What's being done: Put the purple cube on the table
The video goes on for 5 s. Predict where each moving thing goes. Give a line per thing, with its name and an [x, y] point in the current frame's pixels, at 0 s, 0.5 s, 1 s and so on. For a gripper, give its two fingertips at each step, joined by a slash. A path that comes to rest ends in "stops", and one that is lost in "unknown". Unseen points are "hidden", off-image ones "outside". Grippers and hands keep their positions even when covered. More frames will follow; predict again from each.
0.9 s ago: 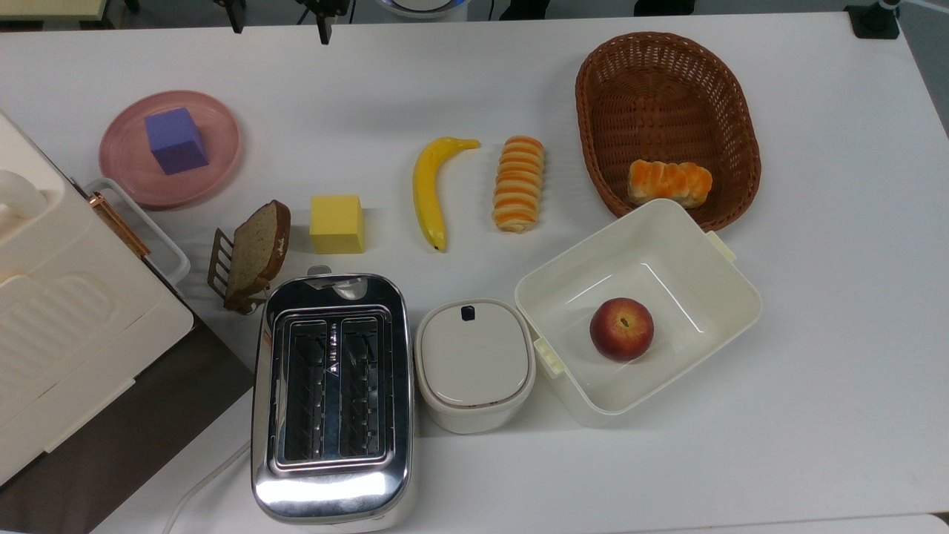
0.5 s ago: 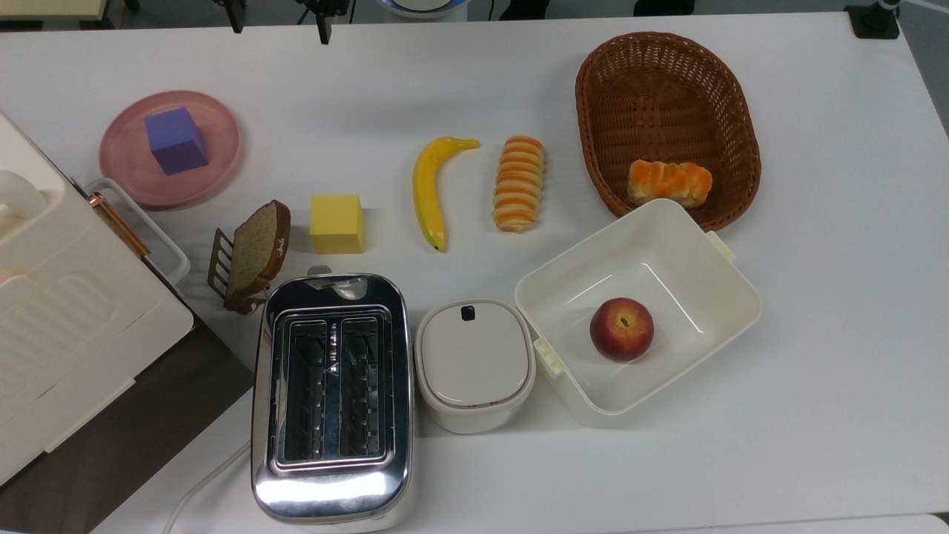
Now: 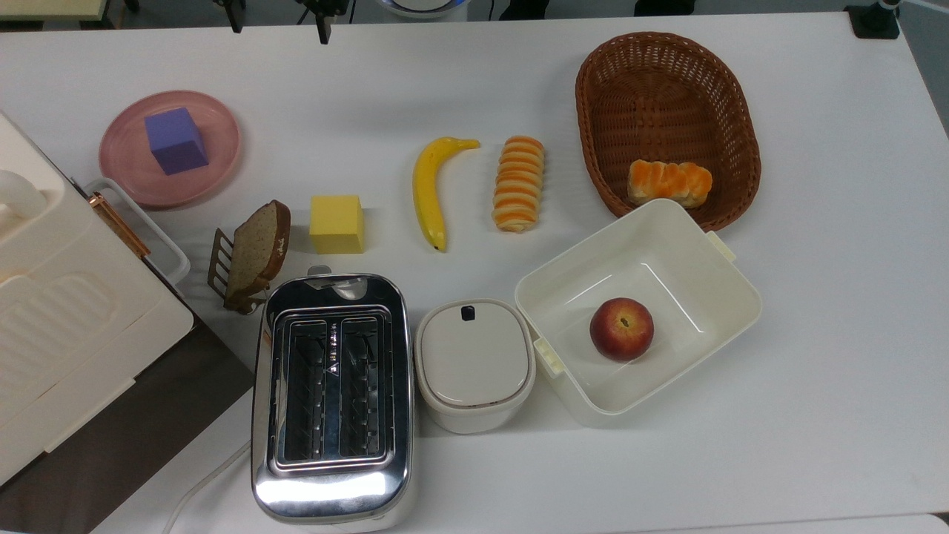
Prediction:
gripper: [240, 25]/[320, 36] [235, 24]/[315, 36] outside/[217, 23] [117, 90]/[173, 117] [125, 109]/[180, 135] [107, 97]/[149, 130] [116, 98]/[147, 137] [151, 113]/[171, 157] [172, 120]/[195, 163] [163, 111]/[186, 154] [165, 109]/[188, 152]

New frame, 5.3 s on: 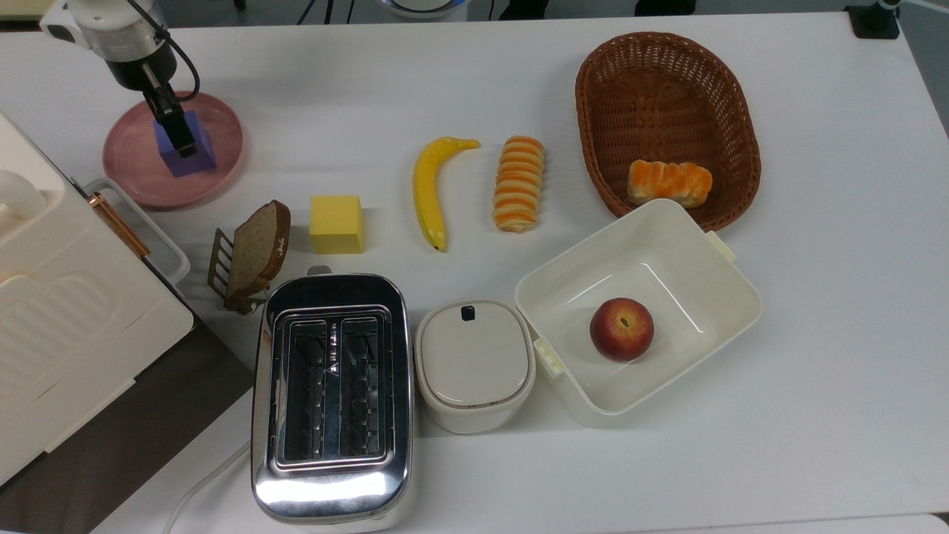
purple cube: [184, 144] [184, 144] [183, 144] [178, 135] [196, 121] [280, 142] [330, 158] [343, 153] [340, 145] [335, 141] [328, 138]
gripper: [167, 109]/[189, 152] [170, 117]/[192, 160] [171, 128]/[188, 160] [169, 131]/[184, 157] [173, 96]/[193, 120] [265, 130]/[296, 150] [323, 161]/[356, 178] [326, 142]/[359, 159] [327, 132]/[359, 149] [306, 122]/[363, 151] [292, 102]/[359, 133]

